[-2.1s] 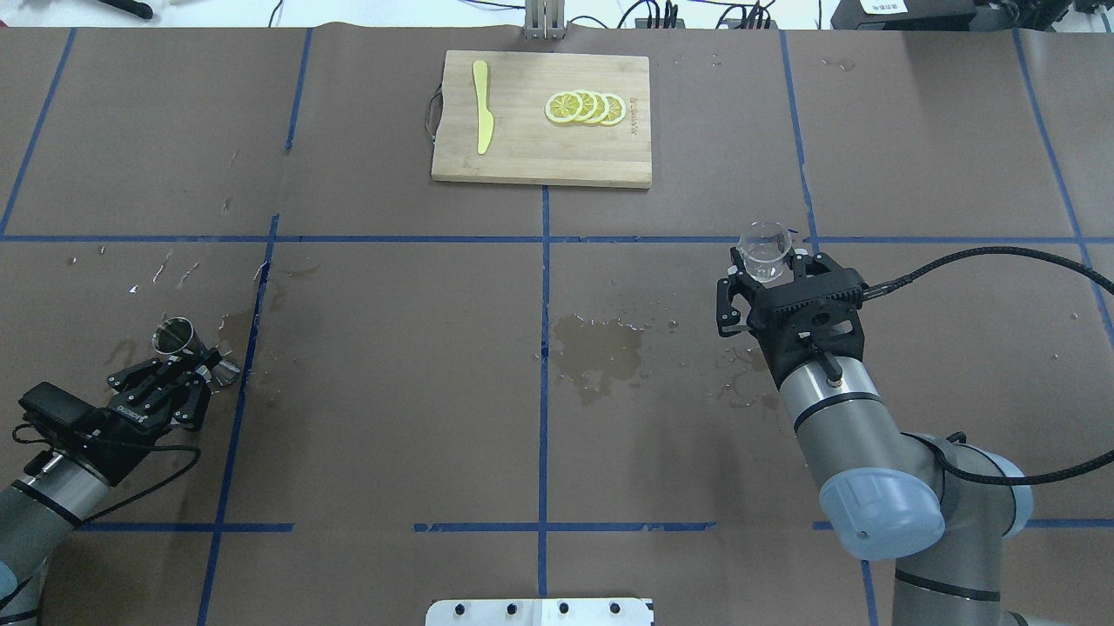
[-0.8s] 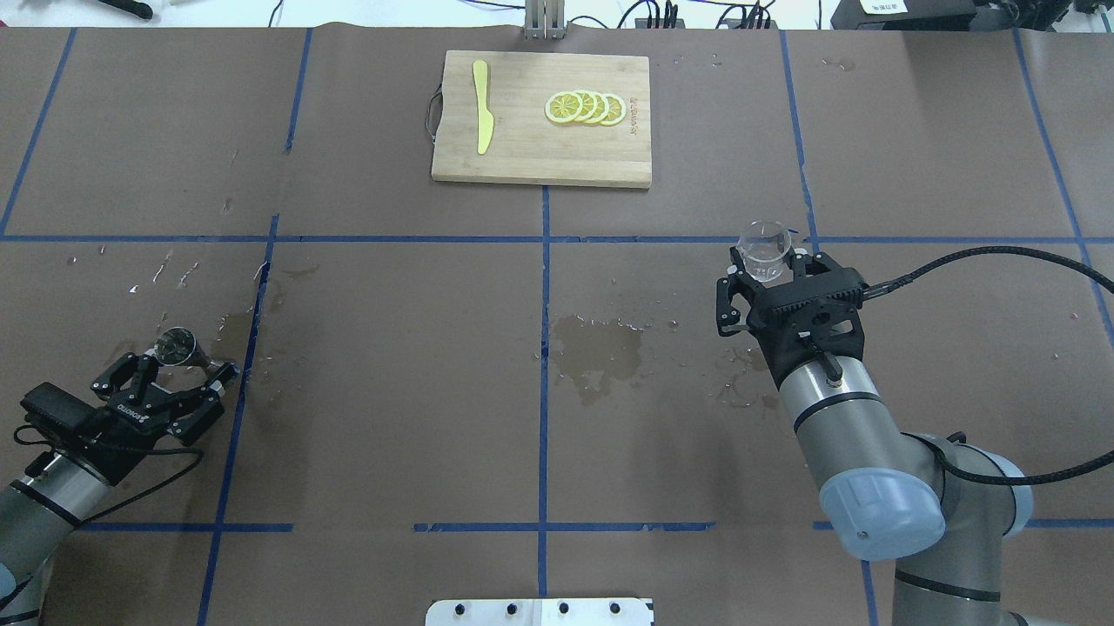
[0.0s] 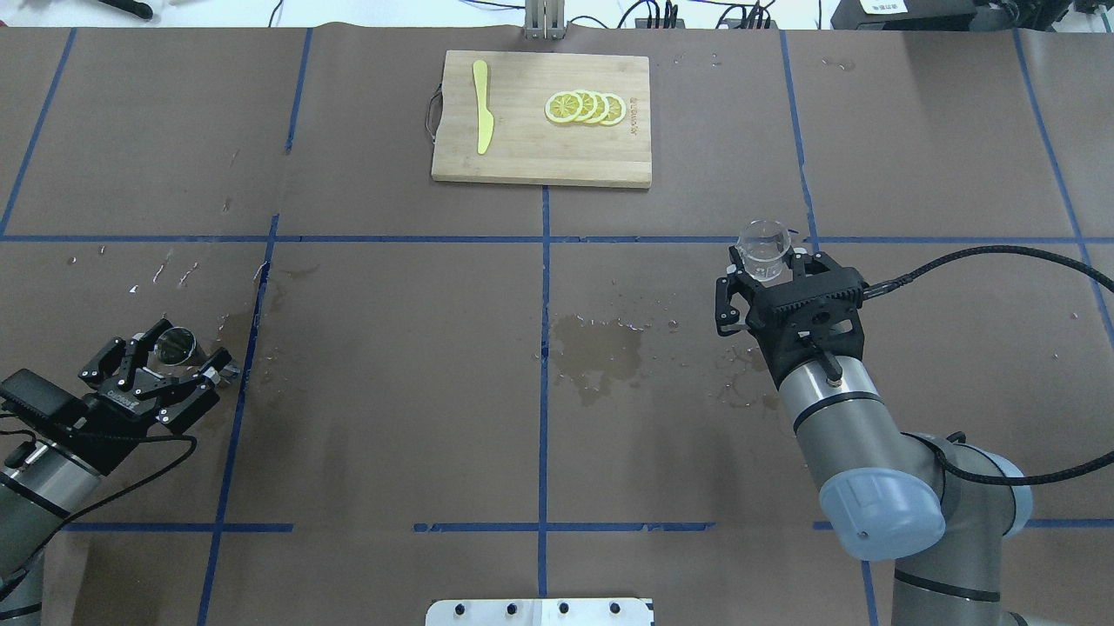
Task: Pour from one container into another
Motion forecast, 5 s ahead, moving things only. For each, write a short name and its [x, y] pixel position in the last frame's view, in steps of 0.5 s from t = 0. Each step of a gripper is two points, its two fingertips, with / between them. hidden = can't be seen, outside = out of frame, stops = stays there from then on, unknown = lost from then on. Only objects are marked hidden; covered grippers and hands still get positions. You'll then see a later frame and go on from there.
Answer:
clear glass cup: [764, 250] [762, 250] [762, 250] [762, 250] [761, 249] [761, 249] [761, 247] [771, 248] [803, 256] [835, 265] [864, 284]
robot's left gripper: [173, 323]/[227, 350] [151, 296]/[209, 326] [130, 250]/[187, 293] [52, 169]/[104, 226] outside/[9, 149] outside outside outside outside outside outside
robot's right gripper: [734, 249]/[775, 238] [734, 249]/[775, 237] [734, 248]/[776, 237] [733, 249]/[774, 237] [732, 249]/[773, 238] [731, 249]/[772, 237] [731, 248]/[772, 237] [728, 244]/[769, 234] [745, 247]/[785, 238] [797, 262]/[836, 253] [827, 279]/[863, 271]

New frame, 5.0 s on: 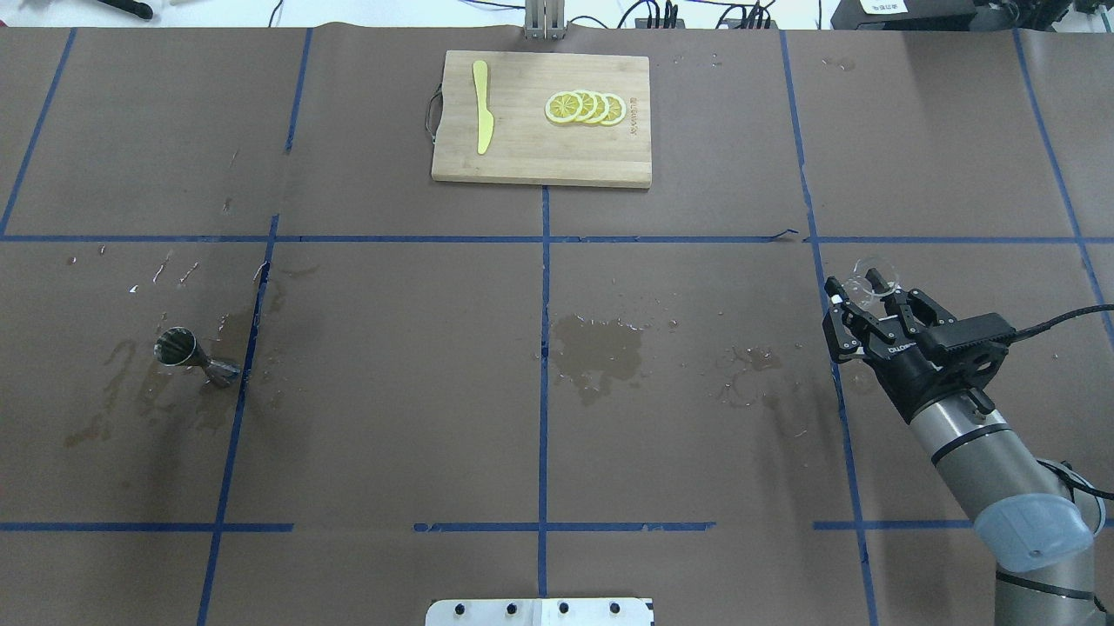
clear glass cup: [867, 285] [893, 301] [888, 314] [882, 327] [875, 337] [869, 341] [864, 345] stops
robot's right gripper: [831, 279]/[866, 272] [861, 292]/[898, 284] [858, 308]/[893, 300] [851, 325]/[884, 318] [841, 334]/[874, 328] [837, 336]/[870, 330] [834, 337]/[869, 331] [824, 344]/[884, 333] [826, 337]/[888, 327] [850, 320]/[916, 305] [882, 267]/[951, 252]

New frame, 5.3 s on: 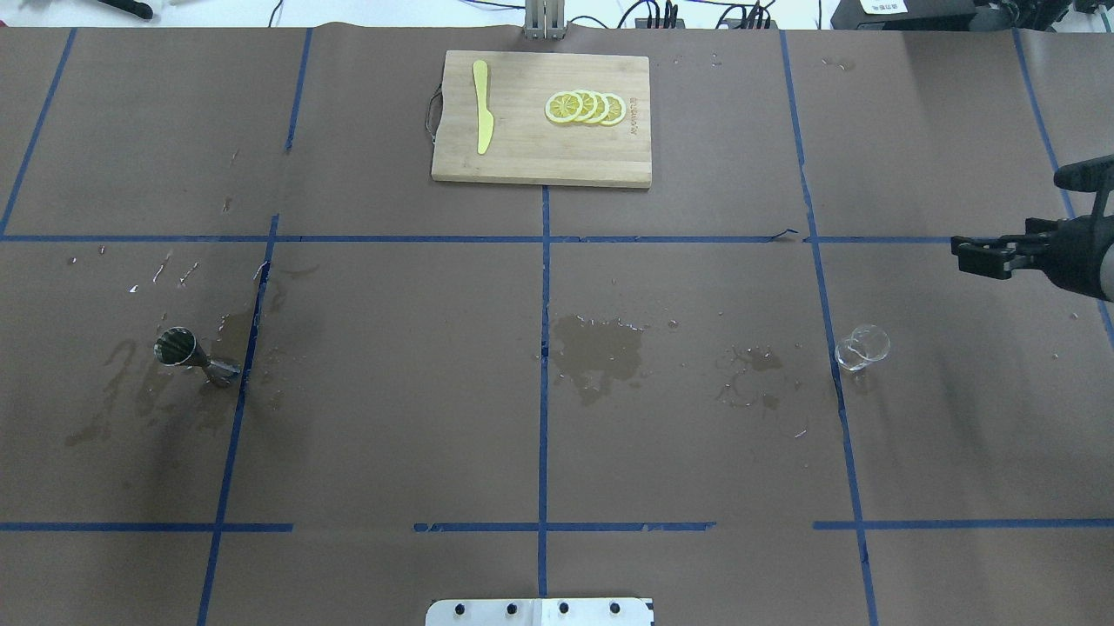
robot's right gripper: [960, 244]/[1030, 226] outside outside outside outside outside stops

